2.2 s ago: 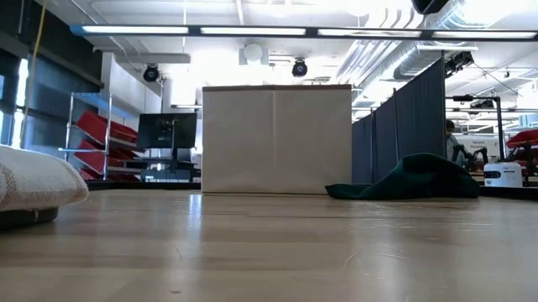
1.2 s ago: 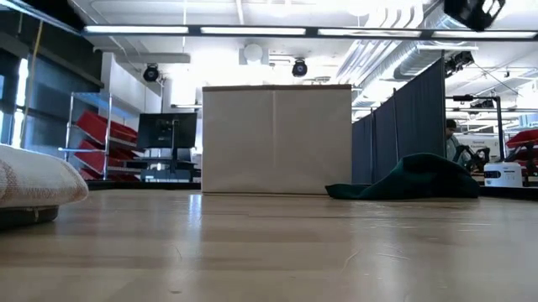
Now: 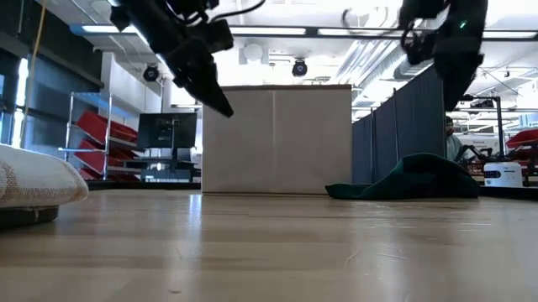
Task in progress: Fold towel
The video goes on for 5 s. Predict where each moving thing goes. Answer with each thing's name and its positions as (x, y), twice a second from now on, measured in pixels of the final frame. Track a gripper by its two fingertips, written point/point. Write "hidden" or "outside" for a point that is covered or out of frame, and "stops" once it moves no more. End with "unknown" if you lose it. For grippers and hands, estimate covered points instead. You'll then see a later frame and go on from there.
dark green cloth towel: (416, 180) (416, 180) (421, 171) (440, 144) (413, 88) (370, 34) (450, 13) (401, 147) (382, 174) stops
robot's left gripper: (233, 103)/(233, 103) (213, 104)/(213, 104) (203, 107)/(203, 107) (203, 106)/(203, 106) (210, 101)/(210, 101) (210, 102)/(210, 102) (210, 102)/(210, 102) (211, 101)/(211, 101) (213, 99)/(213, 99) (211, 94)/(211, 94) (212, 95)/(212, 95)
robot's right gripper: (448, 112)/(449, 112) (416, 149)/(409, 147) (423, 156)/(422, 156) (497, 84)/(497, 84) outside outside outside (369, 62)/(368, 64) (423, 24)/(413, 38) outside outside

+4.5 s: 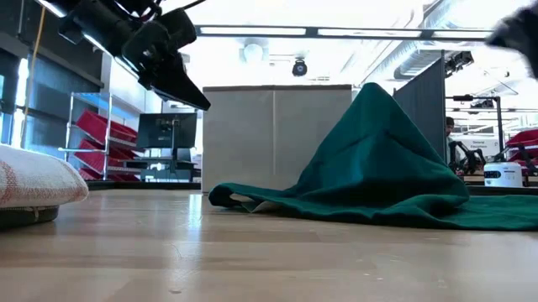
dark green cloth towel: (382, 174) (384, 175) (386, 176) (394, 163) (412, 130) (412, 133) (415, 134) (412, 130) (409, 127) (325, 96) (344, 146)
robot's left gripper: (211, 94)/(211, 94) (212, 95)/(212, 95) (212, 95)/(212, 95) (211, 95)/(211, 95) (216, 129)/(216, 129) (219, 149)/(215, 147) (197, 174)/(191, 180) (221, 184)/(222, 192) (237, 130)/(237, 129) (152, 21)/(151, 21) (161, 97)/(161, 97)
robot's right gripper: outside outside outside outside outside (492, 1)/(492, 1) (491, 4)/(491, 4) (491, 4)/(491, 4) outside outside (526, 53)/(526, 53)

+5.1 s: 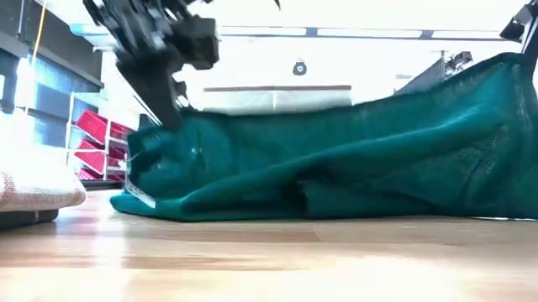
dark green cloth towel: (353, 159) (377, 165) (387, 168) (388, 169) (390, 169) (383, 156) (353, 105) (360, 82) (370, 49) (375, 67) (377, 76)
robot's left gripper: (177, 121)/(177, 121) (200, 178)/(200, 178) (196, 153)/(194, 150) (196, 169)/(191, 170) (191, 190)/(187, 193) (189, 164)/(189, 164) outside outside outside outside outside
robot's right gripper: (528, 61)/(528, 61) (523, 67)/(523, 67) (514, 66)/(514, 66) (505, 65)/(505, 65) (504, 65)/(504, 65) (495, 46)/(495, 46) outside outside outside outside outside

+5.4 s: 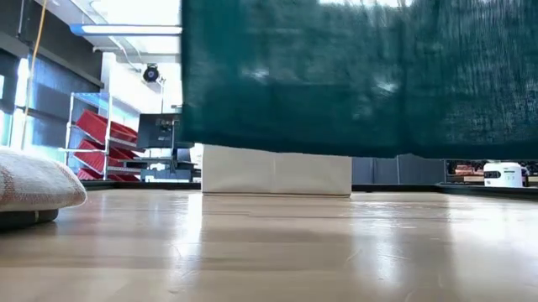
dark green cloth towel: (374, 50) (367, 91) (360, 131) (353, 172) (349, 185) (352, 188) (345, 183) (334, 179) (328, 219) (328, 235) (329, 234)
robot's left gripper: outside outside outside (224, 66)/(224, 66) (208, 110)/(208, 110) (203, 62)/(203, 62) (171, 58)/(171, 57) (108, 44)/(108, 44) (99, 53)/(83, 19) (119, 75)/(97, 23) (187, 150)/(179, 130)
robot's right gripper: outside outside outside (513, 20)/(513, 20) (521, 83)/(521, 83) outside outside outside outside outside outside

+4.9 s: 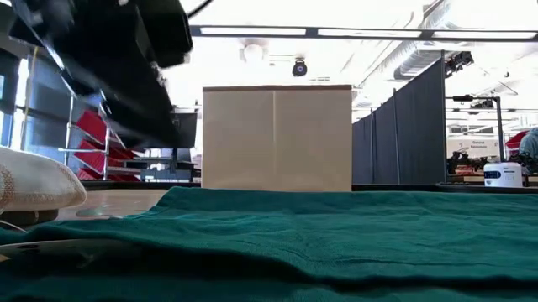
dark green cloth towel: (328, 235) (334, 230) (344, 221) (349, 216) (349, 216) (349, 216) (362, 215) (390, 200) (383, 190) (359, 195) (366, 210)
robot's left gripper: (181, 130)/(171, 105) (206, 204)/(205, 201) (225, 188)/(225, 188) (238, 84)/(237, 80) (203, 65)/(199, 60) (185, 88)/(181, 84) (187, 191)/(183, 192) (234, 200)/(231, 202) stops
robot's right gripper: outside outside outside outside outside outside outside (467, 79)/(467, 79) (292, 97)/(292, 97) (264, 93)/(265, 94) (251, 66)/(271, 95)

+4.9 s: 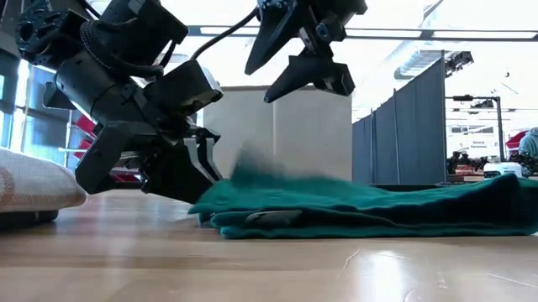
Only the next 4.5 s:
dark green cloth towel: (366, 210) (367, 211) (367, 211) (353, 215) (336, 219) (332, 220) (340, 221) (326, 225) (319, 225) (319, 225)
robot's left gripper: (232, 201)/(229, 204) (195, 142)/(192, 142) (245, 142)/(243, 142) (218, 200)/(215, 201) (196, 176)/(190, 175) (204, 137)/(202, 138) (188, 208)/(186, 210) (103, 207)/(93, 207) (221, 95)/(216, 94) (297, 115)/(289, 114)
robot's right gripper: (251, 75)/(268, 99) (299, 14)/(315, 50) (424, 132)/(425, 135) (469, 218)/(469, 218) (447, 201)/(447, 201) (429, 145)/(429, 145) (463, 209)/(463, 209) (426, 193)/(426, 193) (445, 122)/(445, 122) outside

